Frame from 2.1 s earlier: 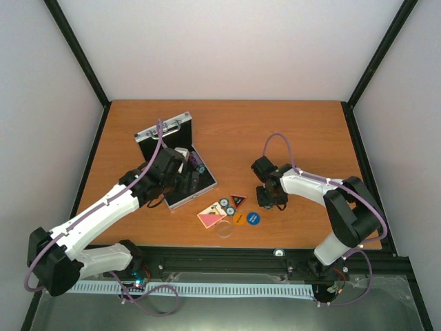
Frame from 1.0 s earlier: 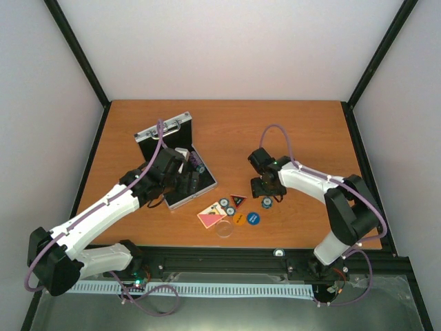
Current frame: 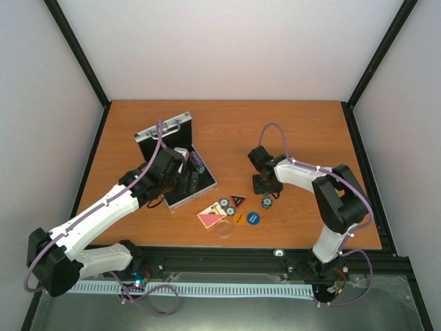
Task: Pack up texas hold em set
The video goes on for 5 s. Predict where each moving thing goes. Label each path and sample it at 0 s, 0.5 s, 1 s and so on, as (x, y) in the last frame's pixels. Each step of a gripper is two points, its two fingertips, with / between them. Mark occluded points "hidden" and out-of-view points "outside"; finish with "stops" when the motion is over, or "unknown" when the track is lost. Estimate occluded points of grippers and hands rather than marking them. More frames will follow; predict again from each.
aluminium poker case: (176, 161) (176, 161) (176, 161) (176, 161) (176, 161) (176, 161) (176, 161) (177, 162) (182, 171) (184, 174) (184, 174)
robot's right gripper: (259, 189)/(270, 189) (260, 189)/(272, 188) (264, 189)/(270, 189) (262, 191)/(278, 190) (264, 190)/(280, 189) (266, 190)/(281, 191) (267, 191)/(282, 192) (273, 191)/(279, 191) (270, 190)/(287, 190) (266, 189)/(290, 190) (267, 190)/(291, 192)

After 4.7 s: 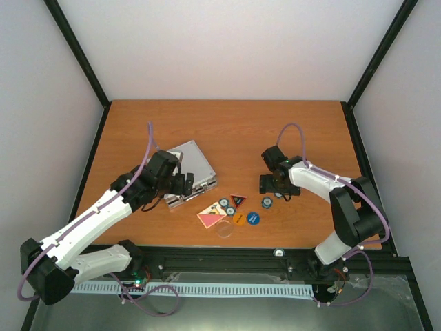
robot's right gripper: (266, 189)/(290, 191) (270, 192)/(287, 194) (272, 190)/(284, 192) (274, 192)/(286, 194) (276, 192)/(285, 194) (277, 191)/(282, 192) (275, 191)/(282, 193) (266, 189)/(284, 191) (243, 189)/(263, 186) (234, 198)/(256, 192) (234, 203)/(255, 197)

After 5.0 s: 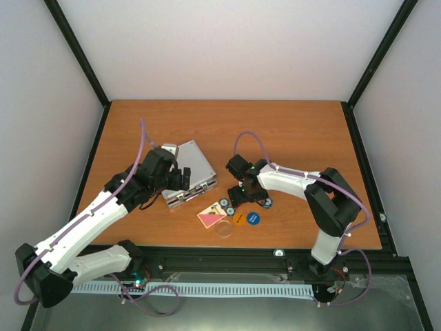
red and cream card deck: (212, 215) (212, 215) (212, 215) (212, 215) (210, 216) (202, 218) stops
robot's left gripper: (163, 169)/(190, 173) (163, 169)/(190, 173) (160, 169)/(188, 173) (161, 169)/(188, 172) (154, 163)/(182, 166) (151, 165)/(179, 168) (151, 167)/(180, 170) (153, 168)/(181, 170) (152, 168)/(181, 170) stops
robot's right gripper: (234, 203)/(255, 198) (233, 200)/(253, 194) (243, 190)/(263, 185) (230, 198)/(250, 191) (226, 211)/(245, 202) (216, 214)/(235, 204) (222, 216)/(238, 208) (225, 213)/(238, 206) (230, 211)/(236, 208) (223, 207)/(237, 200) (217, 206)/(232, 198)

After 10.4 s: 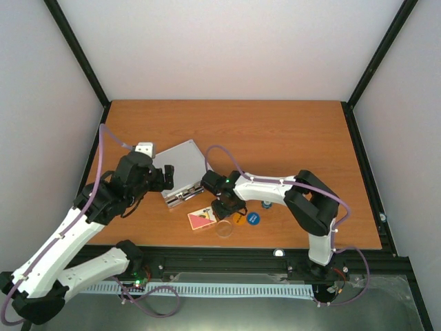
robot's left gripper: (144, 167)/(173, 168) (141, 170)/(171, 171) (139, 170)/(169, 171) (139, 170)/(169, 171) (139, 171)/(169, 171) stops
robot's right gripper: (221, 214)/(233, 208) (223, 213)/(231, 209) (233, 208)/(238, 205) (232, 205)/(245, 198) (234, 210)/(249, 202) (234, 211)/(248, 203) (236, 207)/(243, 203) (239, 206)/(245, 202) (232, 210)/(252, 197) (234, 207)/(253, 197) (237, 206)/(251, 199)

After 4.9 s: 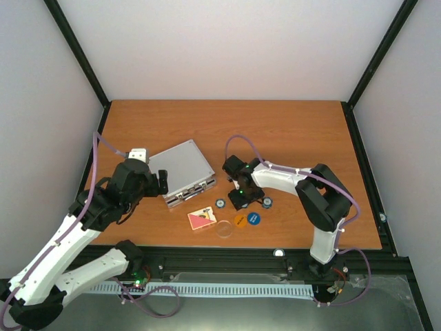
blue-green poker chips: (244, 204) hidden hidden hidden hidden (287, 175) hidden (283, 177) stops
robot's left gripper: (137, 173)/(167, 173) (136, 173)/(166, 173) (136, 173)/(166, 173) (136, 173)/(166, 173) (139, 173)/(169, 173) (146, 174)/(175, 176) (146, 174)/(174, 176) (146, 174)/(175, 176) (148, 175)/(176, 176) stops
robot's right gripper: (236, 207)/(251, 199) (240, 204)/(248, 200) (242, 202)/(250, 198) (256, 197)/(263, 194) (254, 192)/(278, 187) (259, 169)/(283, 167) (268, 177)/(292, 177) (267, 176)/(289, 178) (270, 176)/(290, 178) (278, 176)/(291, 178) (279, 177)/(292, 179)

